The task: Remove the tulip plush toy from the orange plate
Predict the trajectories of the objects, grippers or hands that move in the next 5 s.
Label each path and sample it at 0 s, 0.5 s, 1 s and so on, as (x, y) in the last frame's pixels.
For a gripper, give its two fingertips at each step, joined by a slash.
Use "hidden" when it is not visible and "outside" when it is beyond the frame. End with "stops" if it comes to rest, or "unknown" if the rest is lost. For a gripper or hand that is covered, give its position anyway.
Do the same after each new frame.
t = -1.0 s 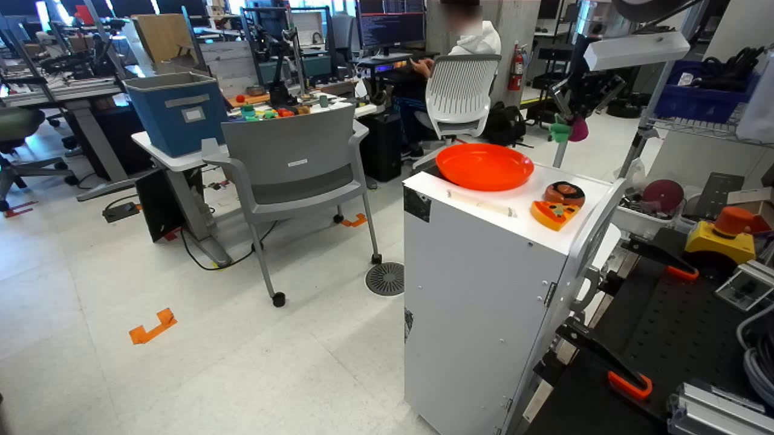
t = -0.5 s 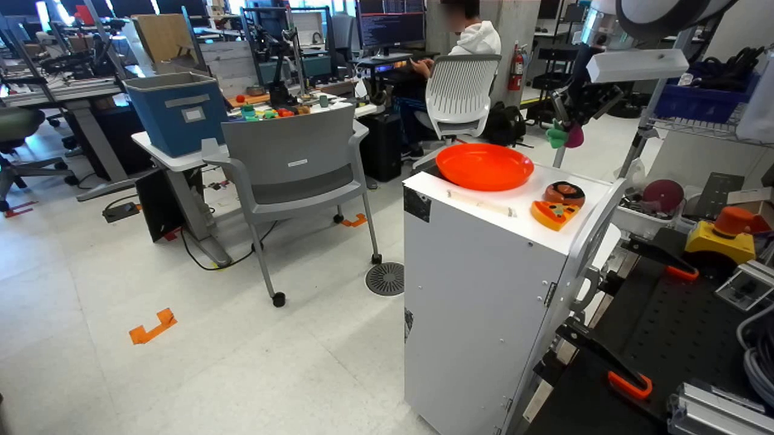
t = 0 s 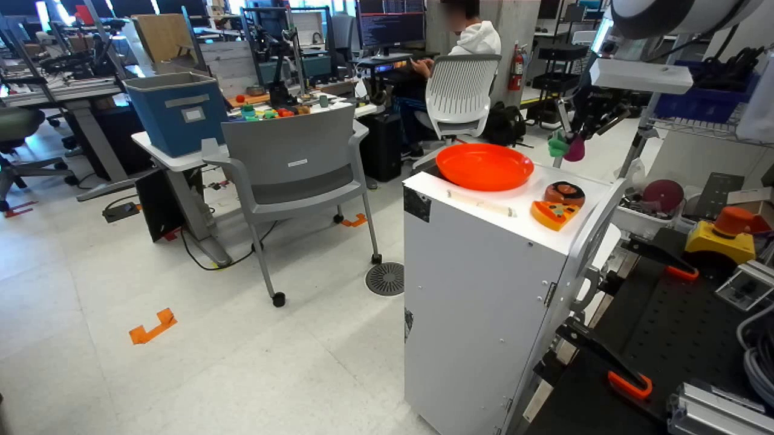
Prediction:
pink and green tulip plush toy: (567, 147) (563, 150) (562, 152) (562, 140) (565, 128) (572, 122) (575, 121) (576, 122) (570, 130) (553, 155) hidden
gripper: (575, 150)/(569, 149) (572, 154)/(565, 152) (571, 158)/(564, 156) (568, 149)/(561, 146) (574, 134)/(567, 132) (582, 129)/(575, 126) (584, 129)/(577, 126) (585, 129)/(578, 126) (595, 132)/(571, 123) (614, 131)/(564, 114) (616, 133)/(566, 115)

